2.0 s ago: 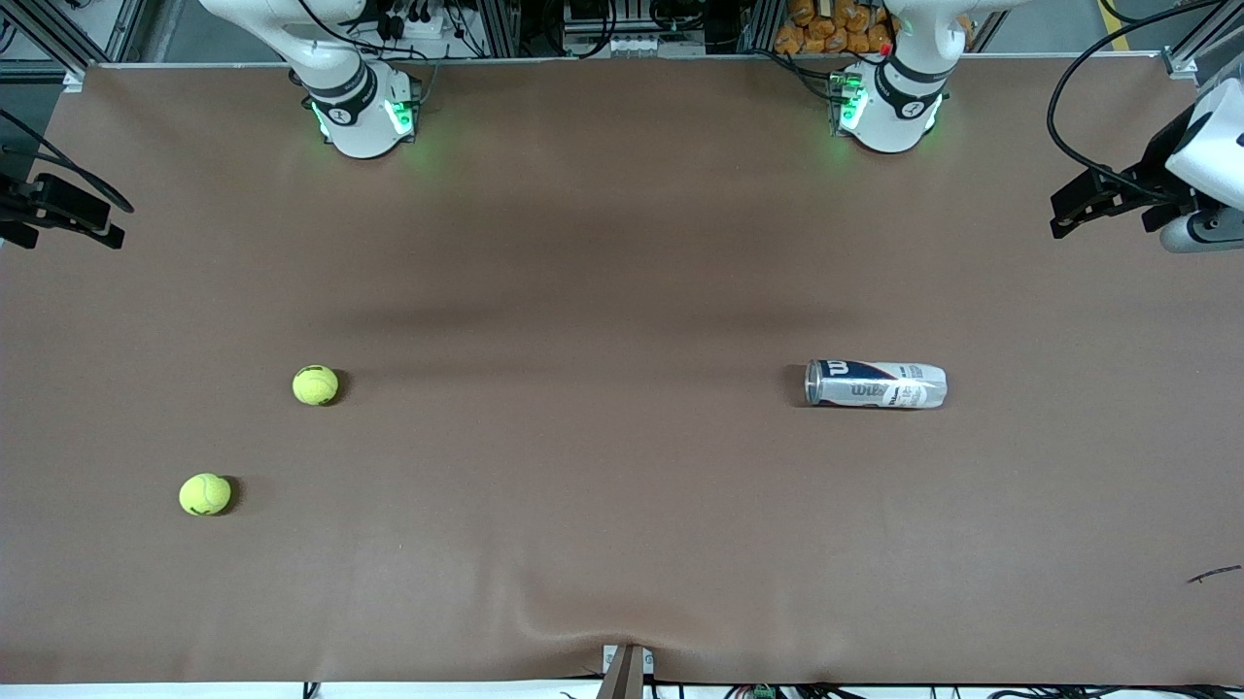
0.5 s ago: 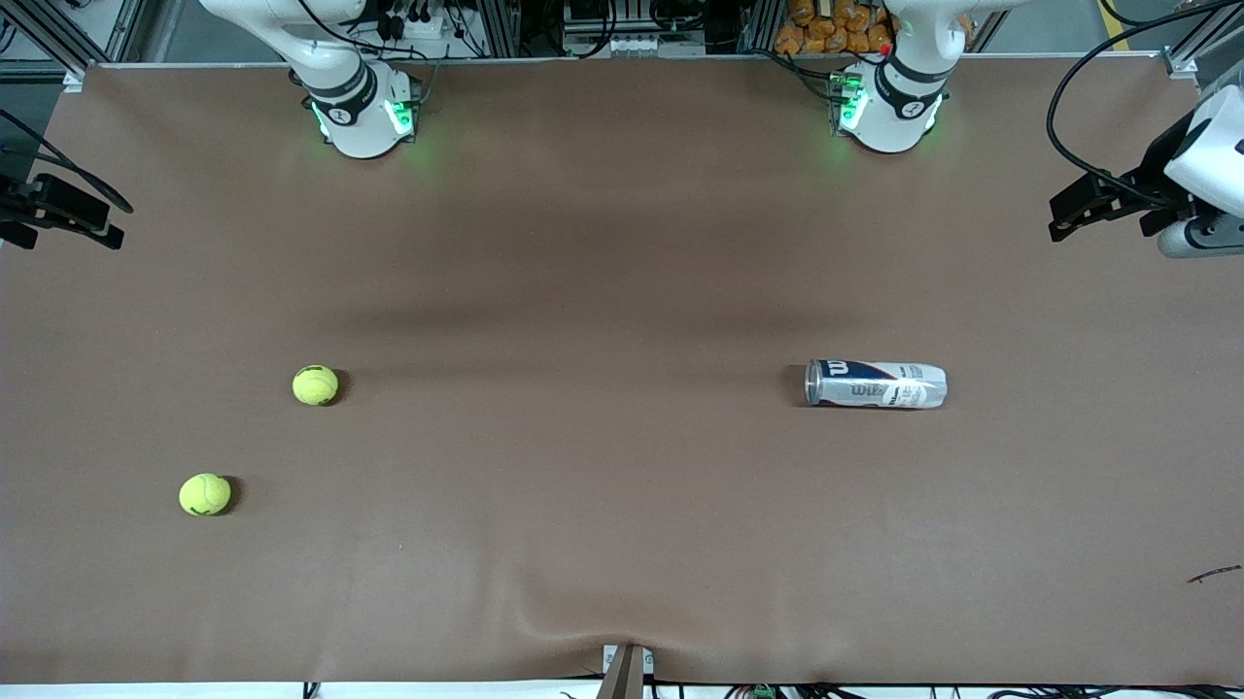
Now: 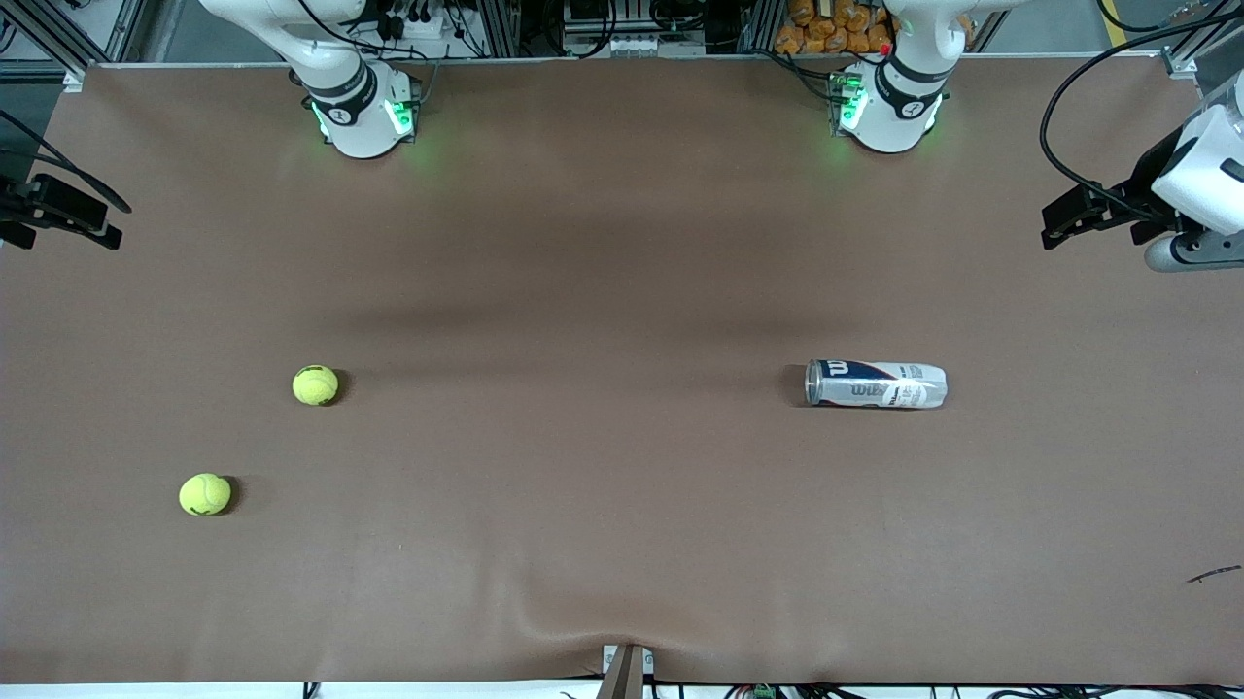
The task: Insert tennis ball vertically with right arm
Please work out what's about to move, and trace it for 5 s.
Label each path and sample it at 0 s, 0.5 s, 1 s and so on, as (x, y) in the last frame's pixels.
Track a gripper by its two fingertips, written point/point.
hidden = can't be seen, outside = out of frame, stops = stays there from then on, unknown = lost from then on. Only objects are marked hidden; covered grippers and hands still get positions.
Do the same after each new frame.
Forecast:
robot's left gripper: (1048, 243)/(1130, 237) (1046, 243)/(1128, 237) (1040, 244)/(1123, 242) (1007, 279)/(1080, 303) (959, 307)/(1020, 345) (916, 346)/(954, 395) (895, 360)/(917, 411) (894, 356)/(908, 407) (897, 352)/(905, 403) (892, 355)/(898, 406) (890, 357)/(894, 407)
robot's right gripper: (37, 242)/(116, 242) (36, 249)/(116, 249) (38, 267)/(116, 268) (58, 275)/(134, 275) (80, 294)/(153, 295) (92, 300)/(164, 300) (110, 308)/(180, 307) (118, 312)/(187, 311) (122, 328)/(189, 329) (173, 363)/(232, 367) (228, 390)/(284, 392)

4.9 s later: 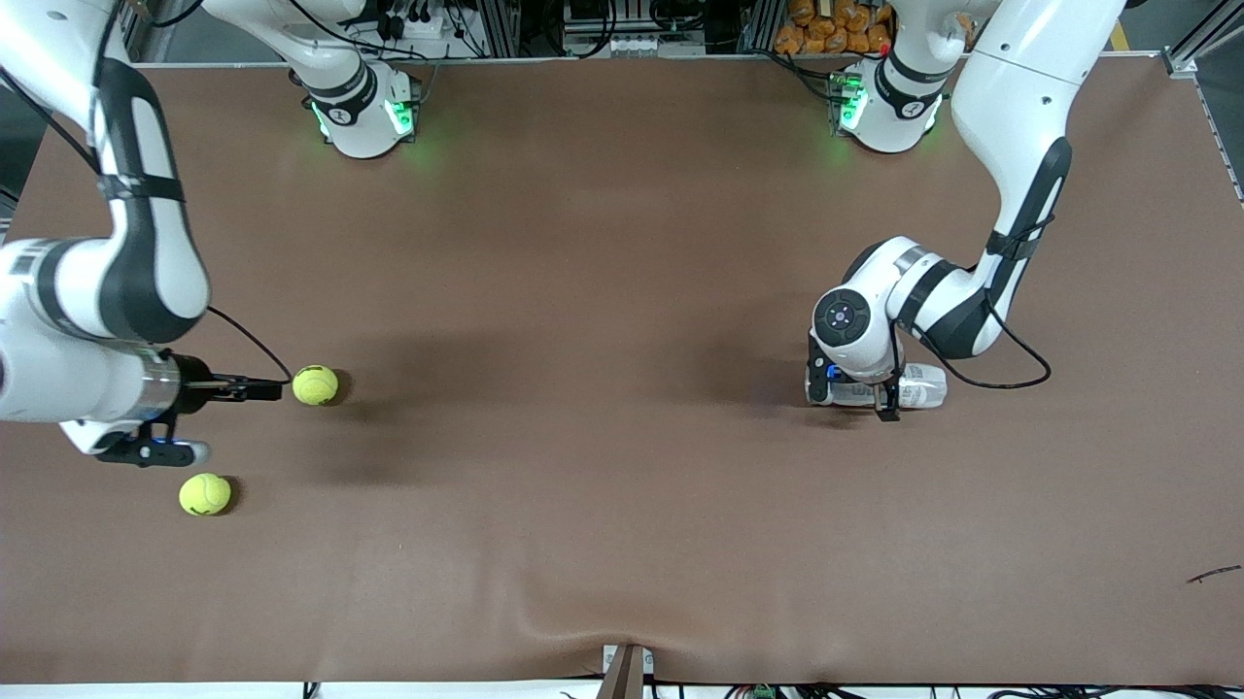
white and blue tennis ball can: (875, 384) (875, 384) (875, 384) (848, 389) (759, 389) (642, 379) (554, 375) (533, 373) (531, 381) (537, 383) (543, 386)
yellow tennis ball: (315, 384) (315, 384) (315, 384) (315, 384) (312, 386) (287, 387) (254, 370) (274, 355) (373, 331) (429, 350) (486, 369)
robot's left gripper: (891, 356)/(896, 406) (887, 357)/(892, 406) (887, 364)/(891, 402) (877, 372)/(880, 407) (766, 374)/(775, 411) (635, 362)/(656, 396) (556, 367)/(580, 398) (524, 369)/(550, 399) (519, 375)/(544, 406) (526, 381)/(551, 412) (529, 381)/(555, 413)
robot's right gripper: (220, 388)/(276, 391) (260, 389)/(312, 392) (287, 388)/(336, 392) (291, 385)/(338, 389) (296, 385)/(334, 388) (268, 391)/(304, 393) (248, 373)/(279, 370) (274, 360)/(303, 357) (366, 333)/(403, 338) (423, 359)/(467, 358) (482, 383)/(524, 358)

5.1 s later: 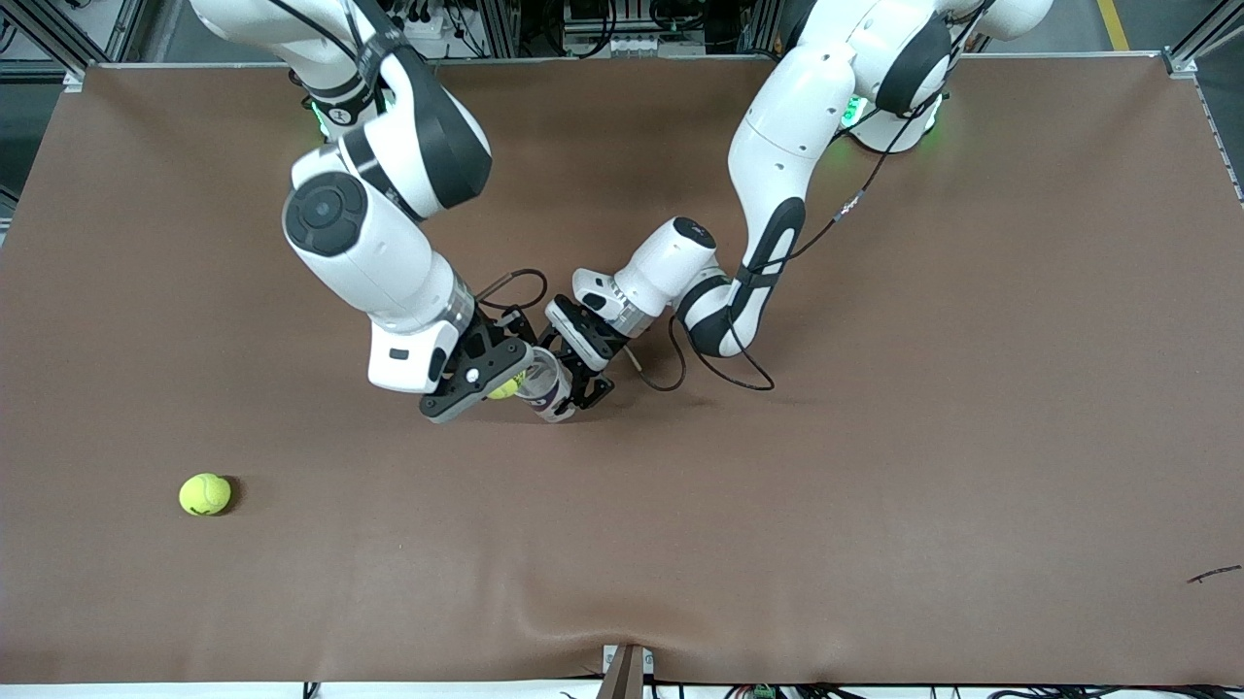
yellow tennis ball: (501, 375) (532, 371) (535, 371) (534, 371) (533, 371) (533, 372) (535, 375) (537, 378) stops
yellow tennis ball: (204, 493) (204, 493) (204, 493) (204, 493) (204, 493) (204, 493) (204, 493) (204, 493) (210, 487) (225, 469) (285, 436)
robot's right gripper: (485, 392)/(525, 365) (517, 382)/(552, 353) (516, 381)/(556, 347) (496, 385)/(545, 344) (326, 374)/(386, 345) (193, 430)/(253, 420) (163, 499)/(222, 477) (172, 512)/(228, 488) (172, 510)/(225, 487) (208, 492)/(243, 477) (255, 441)/(289, 431)

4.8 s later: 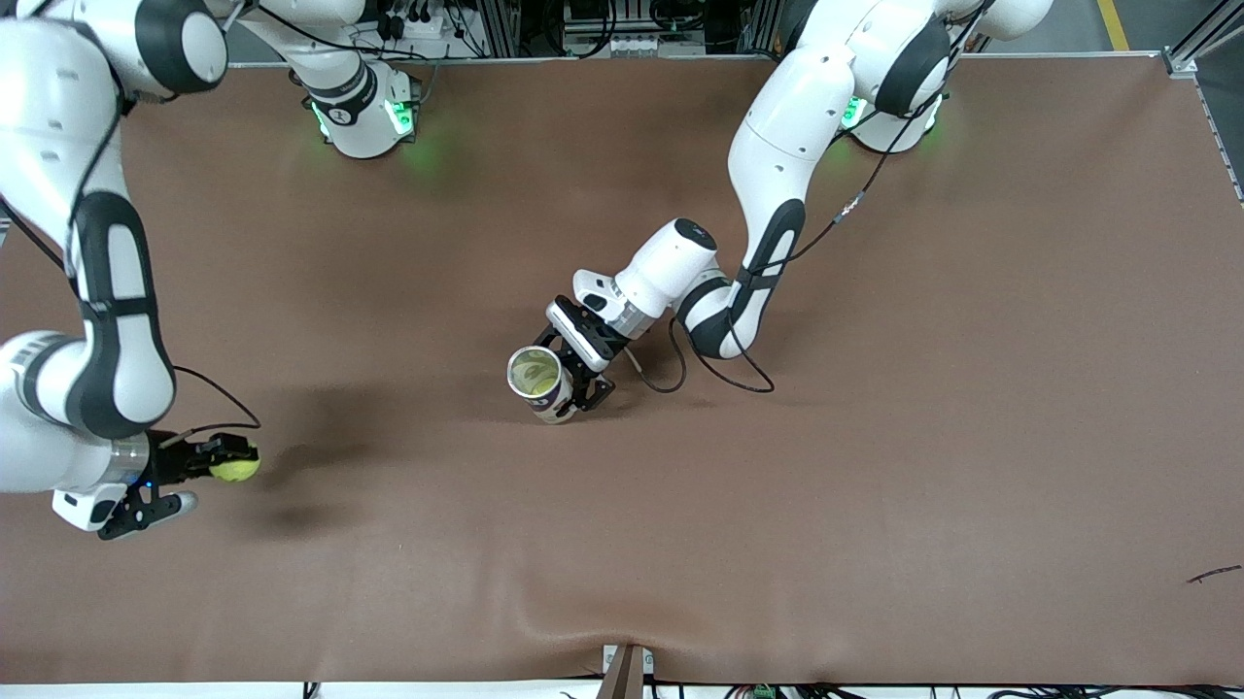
yellow tennis ball: (233, 460) (336, 412) (450, 389) (494, 380) (533, 373) (538, 378) (543, 383) stops
robot's left gripper: (529, 380)/(556, 415) (529, 381)/(555, 414) (529, 382)/(555, 414) (528, 381)/(555, 415) (528, 381)/(555, 415) (528, 378)/(558, 416) (535, 377)/(568, 417) (564, 380)/(597, 418) (606, 382)/(642, 416) (678, 438)/(724, 467) (742, 494)/(796, 516)
robot's right gripper: (222, 468)/(255, 454) (317, 417)/(353, 412) (436, 391)/(474, 392) (508, 363)/(546, 367) (497, 362)/(549, 367) (492, 364)/(546, 370) (411, 394)/(471, 398) (289, 412)/(350, 409) (185, 365)/(249, 362) (86, 276)/(156, 274) (41, 230)/(118, 230)

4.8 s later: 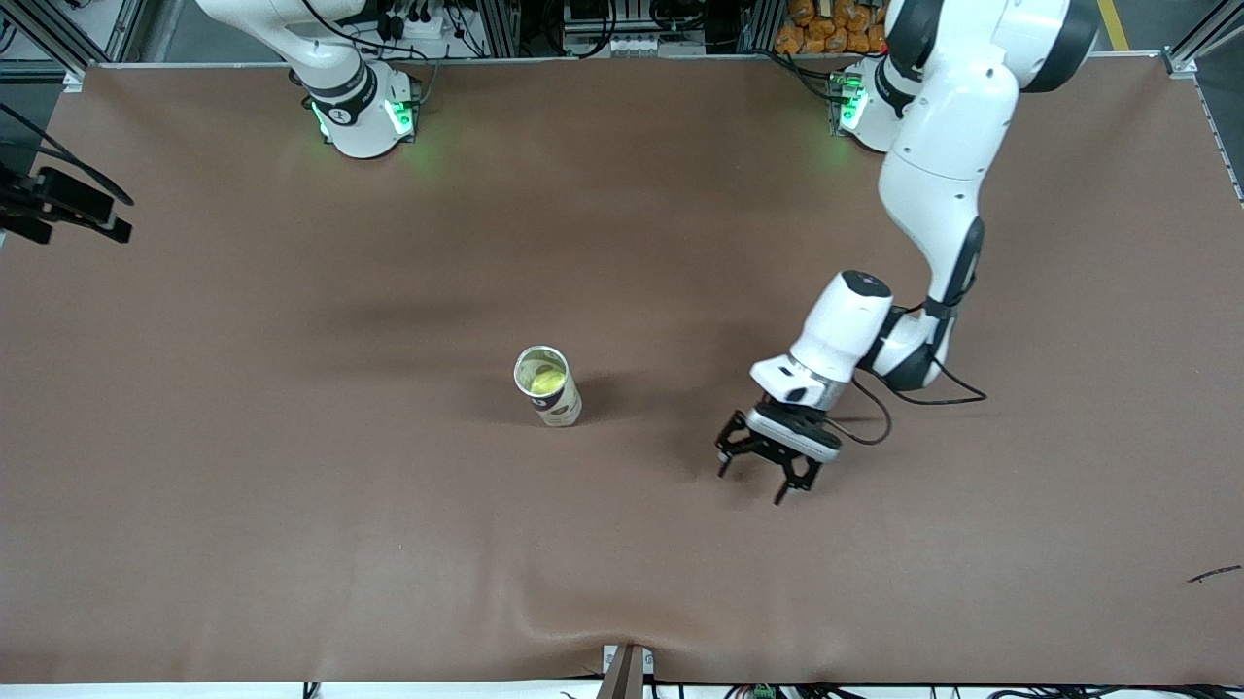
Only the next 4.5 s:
robot's left gripper: (720, 476)/(771, 502) (786, 520)/(843, 536) (850, 509)/(914, 516) (924, 425)/(992, 421) (976, 366)/(1051, 359) (1024, 324)/(1102, 314) (1062, 249)/(1146, 243) (1060, 214)/(1145, 208) (1066, 205)/(1151, 198) (1067, 198)/(1152, 190)

